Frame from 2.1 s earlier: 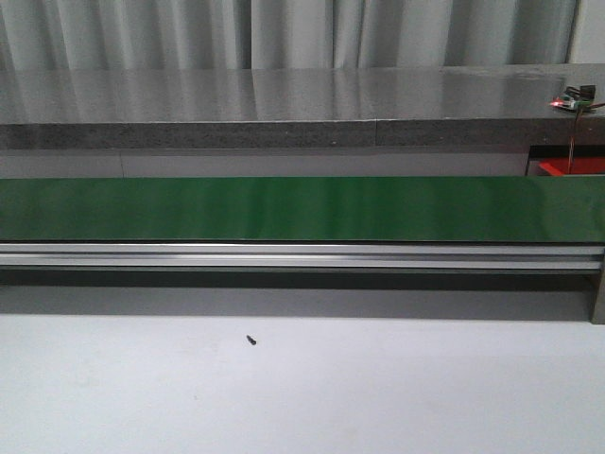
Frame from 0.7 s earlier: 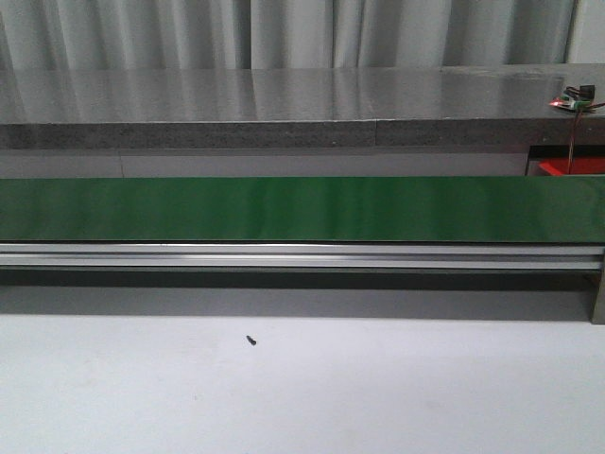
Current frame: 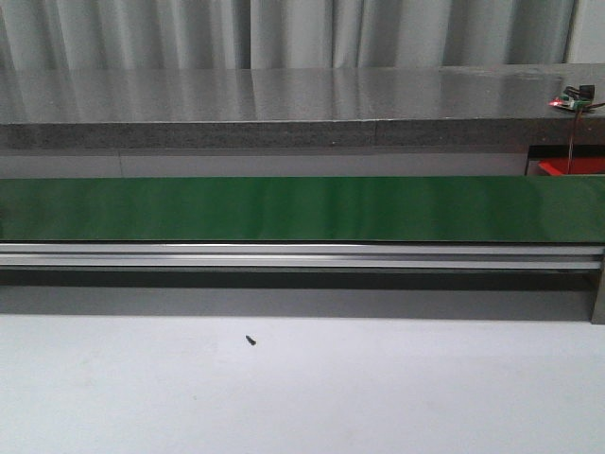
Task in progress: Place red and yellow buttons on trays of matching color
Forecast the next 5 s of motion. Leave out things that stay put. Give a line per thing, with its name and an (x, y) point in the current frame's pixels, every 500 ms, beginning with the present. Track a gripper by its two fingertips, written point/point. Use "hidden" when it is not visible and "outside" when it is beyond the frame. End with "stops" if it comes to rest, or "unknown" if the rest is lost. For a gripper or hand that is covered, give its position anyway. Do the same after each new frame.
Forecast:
yellow push button: hidden (5, 194) (17, 182) (36, 178) (61, 178) (87, 178) (115, 178) (141, 178) (169, 178) (196, 178) (223, 178)

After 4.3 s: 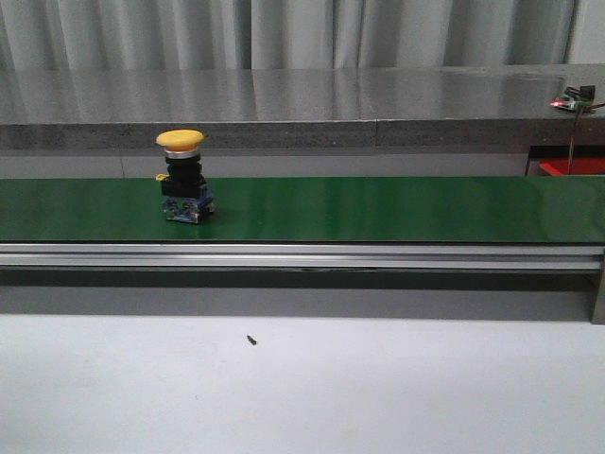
yellow push button: (185, 178) (212, 178) (239, 178) (267, 178) (294, 178) (321, 178) (349, 178) (375, 177) (401, 176) (500, 109) hidden
red push button: hidden hidden hidden (20, 176) (44, 176) (70, 176) (96, 176) (122, 176) (148, 176) (175, 176) (202, 176)
robot's right gripper: outside outside outside outside outside (435, 33)/(514, 40) (355, 72)/(431, 85) (354, 139)/(427, 148) (389, 158)/(429, 162) (446, 92)/(489, 92) outside

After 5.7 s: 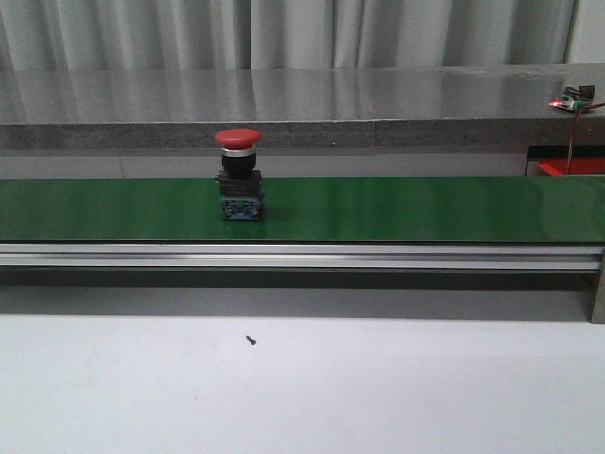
red push button: (240, 176) (268, 176) (293, 176) (322, 176) (353, 175) (383, 175) (410, 175) (437, 174) (462, 174) (487, 175) hidden
robot's right gripper: outside outside outside outside outside outside (583, 29)/outside (472, 52)/(552, 62) (447, 141)/(520, 147) (466, 180)/(515, 182) (513, 139)/(560, 141)

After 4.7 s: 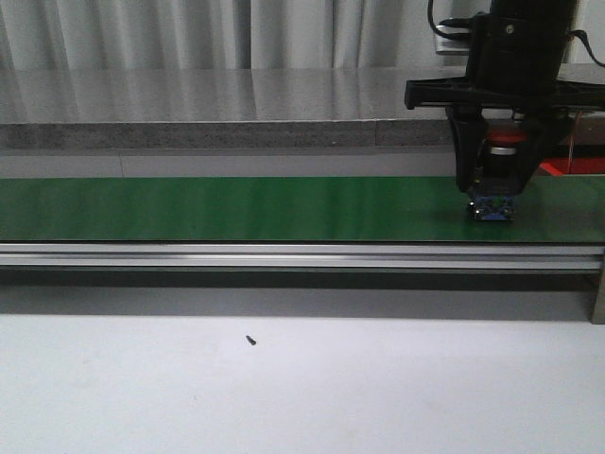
robot's right gripper: (471, 181)/(515, 182) (588, 102)/outside outside outside outside outside outside outside outside outside outside

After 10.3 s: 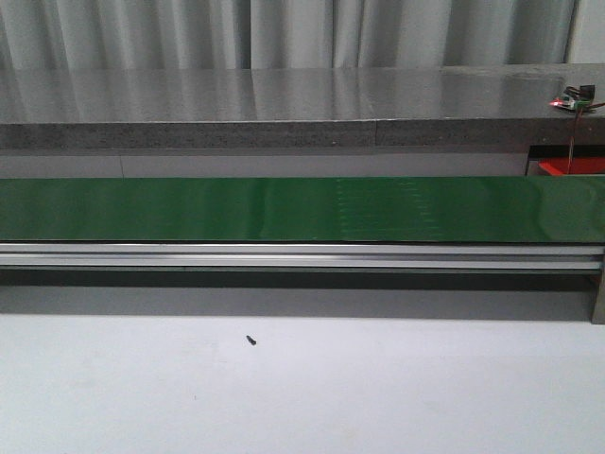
red push button: hidden hidden hidden hidden hidden hidden hidden hidden (9, 166) (29, 165) (48, 165)

